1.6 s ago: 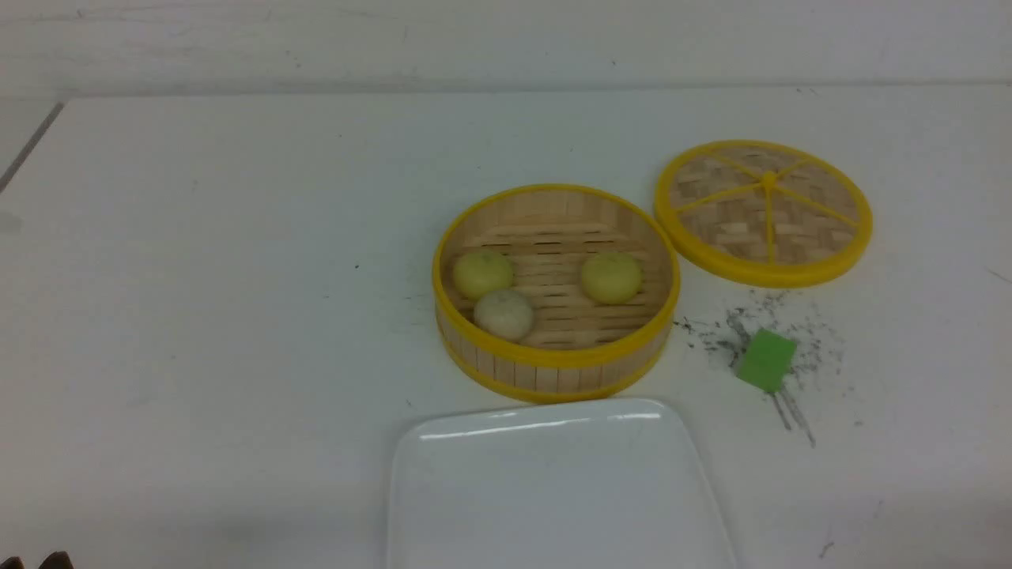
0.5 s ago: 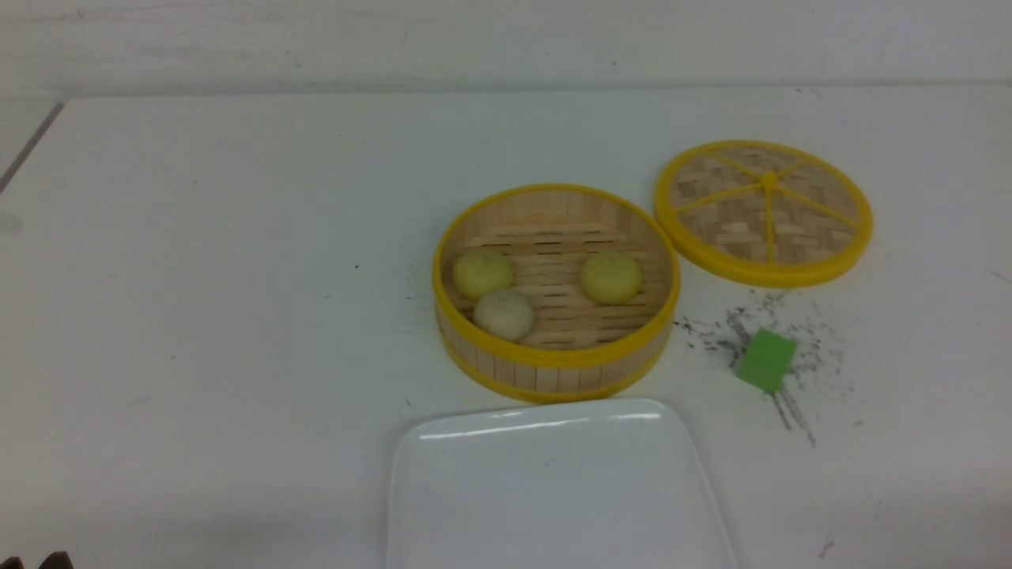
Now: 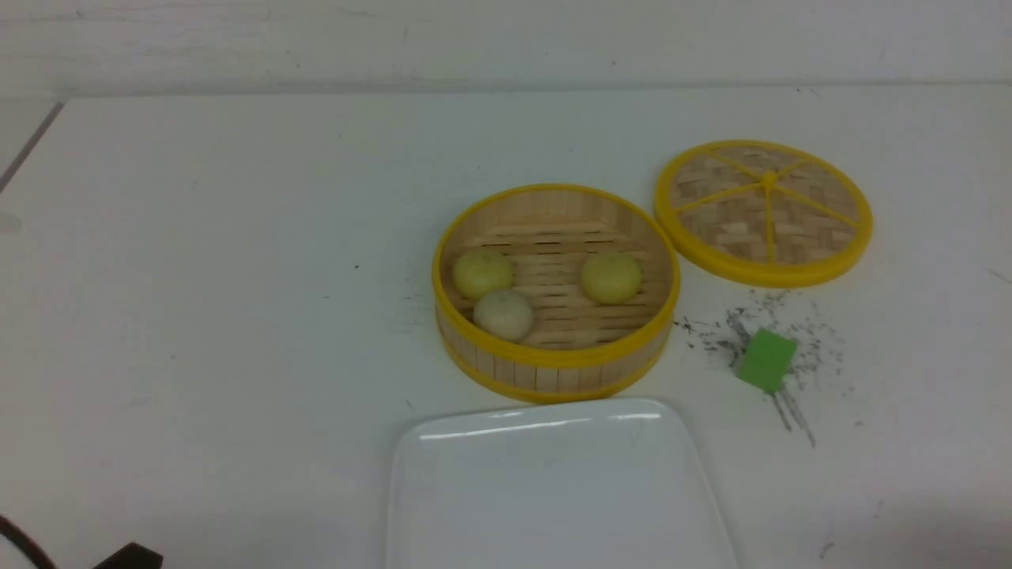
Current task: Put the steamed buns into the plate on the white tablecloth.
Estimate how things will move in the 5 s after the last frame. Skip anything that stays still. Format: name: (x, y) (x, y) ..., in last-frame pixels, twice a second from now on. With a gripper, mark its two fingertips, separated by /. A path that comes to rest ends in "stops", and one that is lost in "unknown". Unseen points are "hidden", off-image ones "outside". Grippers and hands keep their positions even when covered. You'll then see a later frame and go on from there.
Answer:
yellow steamed bun: (610, 277) (610, 277) (610, 277) (610, 277) hidden hidden hidden (605, 491) (604, 498) stops
robot's left gripper: outside/(136, 563) (120, 548)/(123, 544) outside outside outside outside outside outside (210, 435)/(249, 418) (466, 301)/(505, 293) (496, 291)/(533, 294)
robot's right gripper: outside outside (968, 463)/(972, 464) (663, 309)/(685, 304) (584, 259)/(631, 243) (632, 236)/(634, 235) (606, 461)/(611, 457) (581, 470)/(626, 439) (945, 375)/(953, 371) outside outside

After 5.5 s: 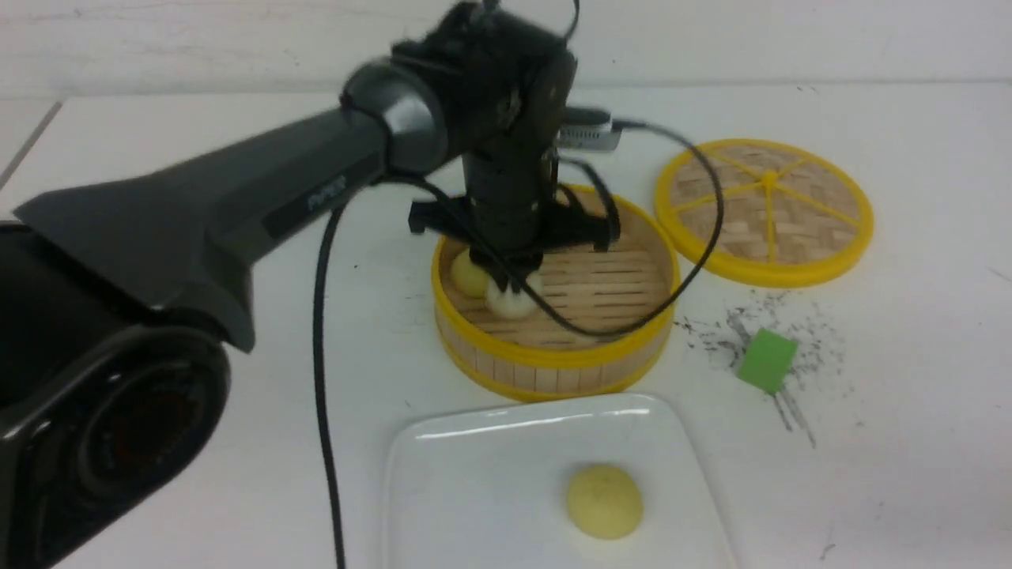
white steamed bun: (512, 292) (509, 187) (493, 511) (484, 525) stops
yellow steamed bun: (479, 272) (482, 275) hidden hidden (482, 275) (485, 268) (500, 244) (584, 220) (602, 351) (599, 522) hidden
robot's left gripper: (515, 276)/(518, 276) (504, 184)/(508, 184) (489, 500)/(509, 503) (482, 326)/(547, 332) (490, 244)/(545, 245) (470, 270)/(518, 277) (496, 262)/(498, 262) (574, 123)/(578, 124) outside outside (573, 411)/(627, 440)

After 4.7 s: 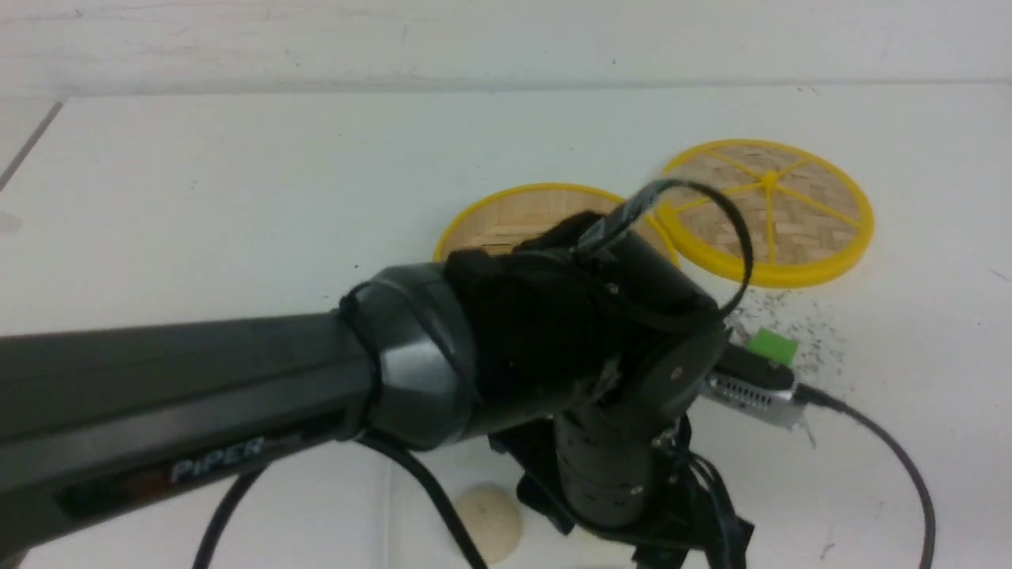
robot's left gripper: (581, 524)/(649, 560) (578, 324)/(585, 327) (445, 252)/(447, 253) (449, 255)/(452, 256) (447, 254)/(450, 255) (446, 253)/(449, 254) (426, 214)/(431, 215) (258, 102)/(265, 104) (257, 470)/(259, 471) (282, 457)/(286, 457) (262, 444)/(268, 446)

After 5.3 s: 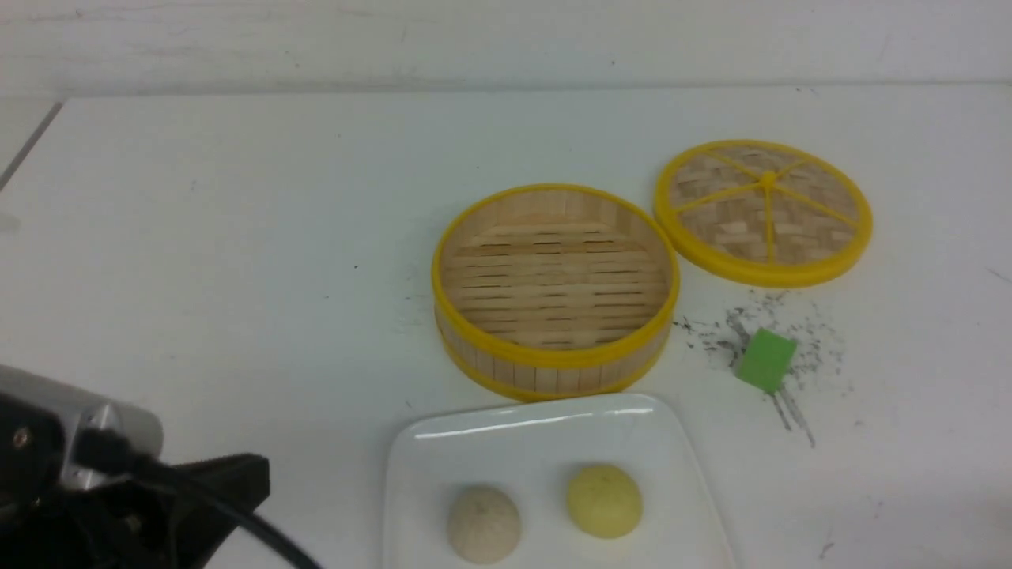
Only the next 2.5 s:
robot's left gripper: (254, 472)/(260, 474) (21, 521)/(31, 520) outside outside stops

